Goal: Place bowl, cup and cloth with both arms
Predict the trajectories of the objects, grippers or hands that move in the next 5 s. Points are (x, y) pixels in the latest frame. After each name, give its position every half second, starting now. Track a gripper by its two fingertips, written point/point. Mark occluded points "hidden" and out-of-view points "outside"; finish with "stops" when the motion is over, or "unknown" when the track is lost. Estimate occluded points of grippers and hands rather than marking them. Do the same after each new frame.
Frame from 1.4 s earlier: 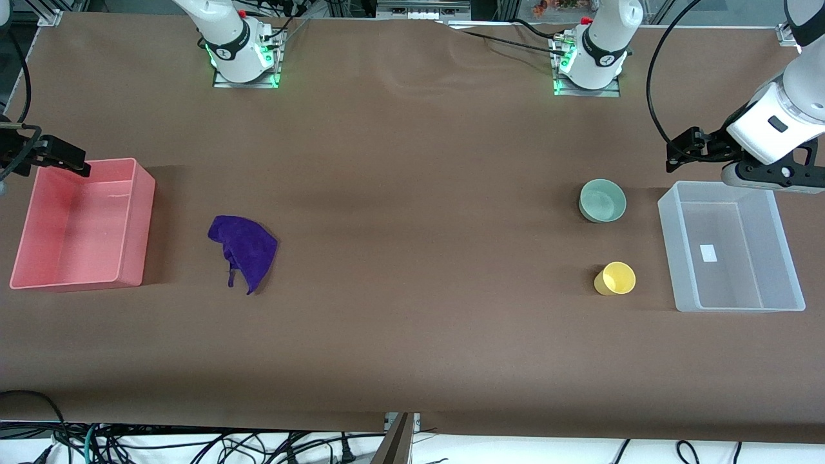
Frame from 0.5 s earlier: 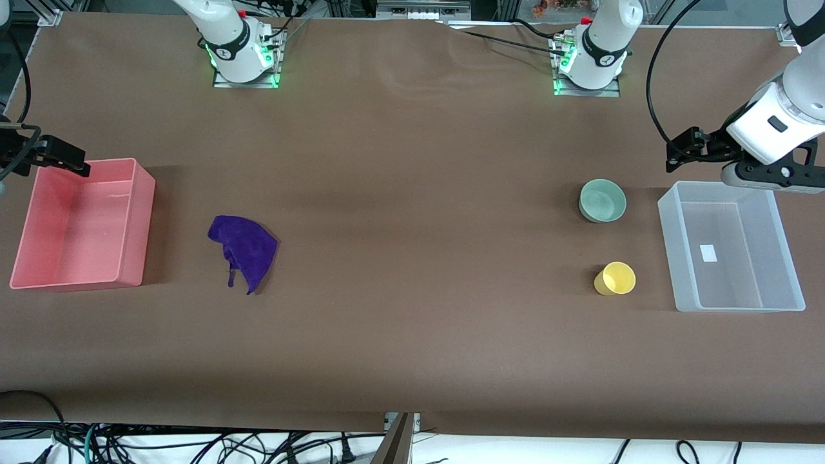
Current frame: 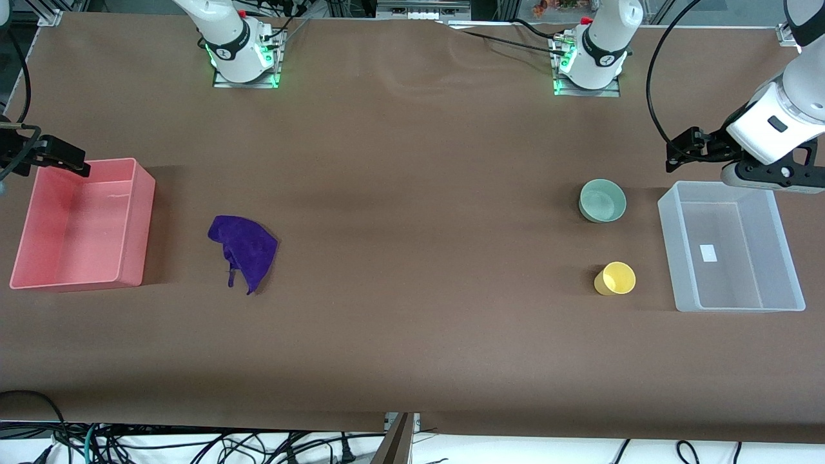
purple cloth: (245, 250) (245, 250) (245, 250) (245, 250) (245, 250) (245, 250) (245, 250) (246, 250) (245, 250) (222, 244) (199, 239)
robot's left gripper: (670, 167)/(721, 172) (670, 167)/(721, 172) (670, 167)/(721, 172) (671, 167)/(722, 172) (671, 167)/(722, 171) (648, 197)/(693, 201) (618, 200)/(653, 216) (601, 198)/(618, 214) (609, 210)/(623, 226) (613, 213)/(627, 230) (619, 221)/(629, 234)
robot's right gripper: (29, 171)/(85, 172) (29, 171)/(85, 172) (29, 171)/(85, 172) (32, 172)/(87, 173) (47, 182)/(99, 182) (71, 196)/(121, 195) (145, 238)/(186, 236) (188, 245)/(223, 245) (209, 255)/(241, 253) (232, 258)/(249, 258) (224, 255)/(226, 255)

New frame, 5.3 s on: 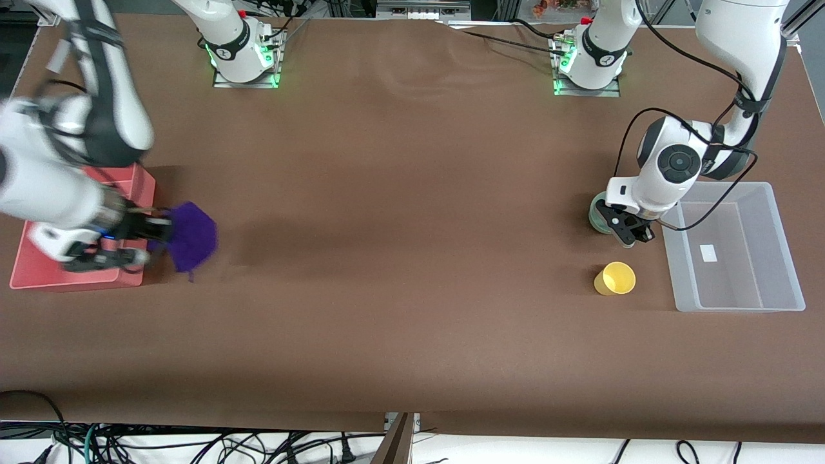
purple cloth: (186, 236) (102, 204) (59, 190) (82, 205) (97, 218) stops
green bowl: (611, 213) (661, 203) (706, 211) (726, 240) (718, 253) (718, 253) hidden hidden (718, 253) stops
yellow cup: (615, 278) (615, 278) (615, 278) (615, 278) (615, 278) (615, 278) (615, 278) (619, 272) (675, 236) (708, 235) (730, 246)
robot's left gripper: (623, 229)/(625, 231) (655, 223)/(656, 224) (758, 220)/(759, 221) (739, 254)/(745, 259) (730, 231)/(761, 256) (662, 254)/(701, 266) (622, 279)/(650, 286) (630, 275)/(632, 276) (677, 240)/(679, 240) (761, 224)/(762, 224) (748, 252)/(749, 253)
robot's right gripper: (166, 238)/(168, 238) (45, 196)/(48, 195) (39, 195)/(41, 195) (62, 207)/(64, 206) (77, 222)/(84, 220) (30, 217)/(64, 208) (49, 193)/(98, 186) (72, 192)/(122, 181) (67, 186)/(118, 184) (37, 169)/(93, 166) (29, 167)/(85, 161)

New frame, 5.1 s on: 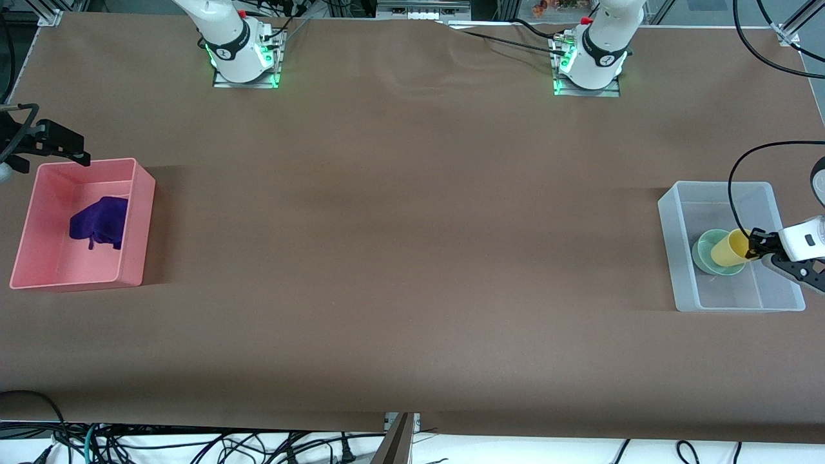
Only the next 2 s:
robot's left gripper: (750, 254)/(751, 255) (740, 238)/(764, 252) (707, 197)/(755, 211) (689, 147)/(744, 162) (674, 157)/(725, 164)

